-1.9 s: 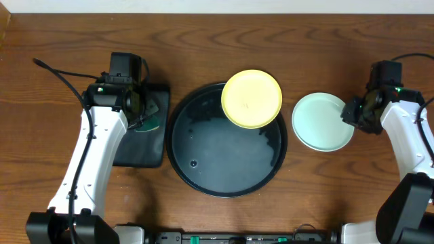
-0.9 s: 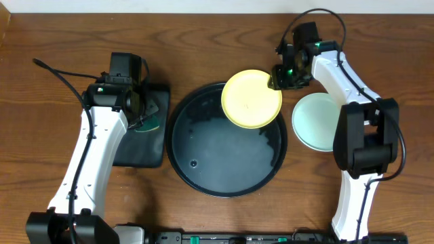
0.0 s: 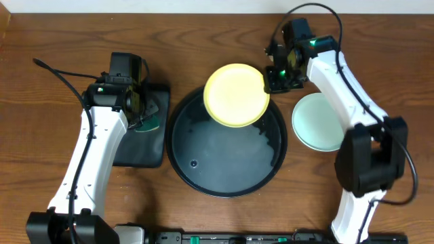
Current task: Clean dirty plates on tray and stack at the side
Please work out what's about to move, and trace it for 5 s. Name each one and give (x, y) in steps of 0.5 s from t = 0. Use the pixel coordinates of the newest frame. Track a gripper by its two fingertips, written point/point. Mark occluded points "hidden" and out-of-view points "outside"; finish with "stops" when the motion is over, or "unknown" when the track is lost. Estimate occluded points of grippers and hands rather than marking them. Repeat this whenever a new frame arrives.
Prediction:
yellow plate: (237, 95) (231, 107) (225, 119) (220, 131) stops
green and yellow sponge: (146, 117) (156, 119) (166, 121) (176, 123) (193, 125) (213, 135) (222, 140) (220, 139) (218, 135) (216, 130) (214, 124)
robot's left gripper: (141, 111)/(143, 110) (141, 111)/(143, 110) (147, 110)/(149, 110) (176, 117)/(177, 116) (196, 115)/(197, 115) (209, 132)/(210, 132) (222, 125)/(223, 125) (208, 136)/(209, 136) (221, 121)/(222, 122) (207, 138)/(209, 138) (224, 122)/(226, 122)
robot's right gripper: (266, 89)/(266, 89) (250, 122)/(252, 122) (245, 121)/(255, 121) (248, 131)/(248, 131) stops

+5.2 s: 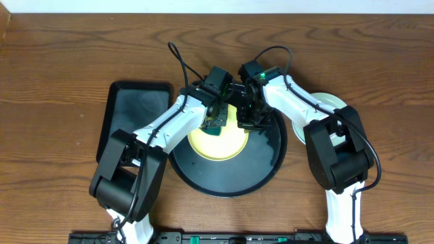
yellow plate: (218, 131) (221, 127) (223, 122) (230, 117) (244, 110) (250, 100) (253, 97) (255, 102) (267, 106) (321, 108) (323, 121)
green and yellow sponge: (214, 121) (194, 114) (174, 107) (158, 101) stops
robot's left gripper: (211, 117)/(213, 117) (193, 108)/(194, 108) (161, 95)/(163, 95) (155, 95)/(157, 94) stops
robot's right gripper: (247, 131)/(247, 131) (247, 131)/(247, 131) (245, 127)/(245, 127) (259, 107)/(259, 107) (271, 99)/(271, 99) (269, 92)/(269, 92) (271, 87)/(271, 87) (275, 95)/(275, 95) (298, 95)/(298, 95) (354, 114)/(354, 114) (347, 124)/(357, 127)

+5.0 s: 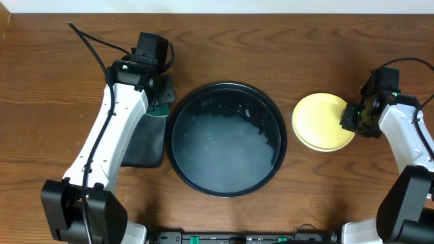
green and yellow sponge: (158, 102) (152, 110) (147, 117) (141, 125) stops
robot's left gripper: (155, 95)/(157, 95) (128, 100)/(130, 100) (133, 122)/(147, 120) (122, 109)/(146, 106) (113, 97)/(140, 93) stops
robot's right gripper: (347, 124)/(357, 127) (348, 108)/(366, 115) (328, 102)/(359, 111) (331, 97)/(365, 106) (359, 80)/(403, 92) (360, 95)/(404, 107) (358, 81)/(403, 87) (328, 122)/(365, 121) (317, 140)/(353, 137) stops

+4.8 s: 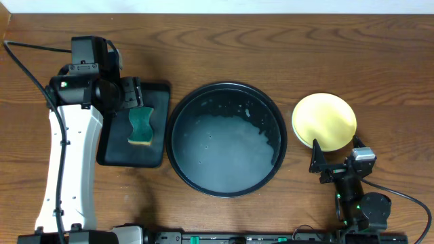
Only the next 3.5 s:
robot's left gripper: (113, 97)/(140, 93) (113, 96)/(140, 92) (102, 74)/(131, 71) (112, 118)/(141, 117) (121, 138)/(148, 138) stops

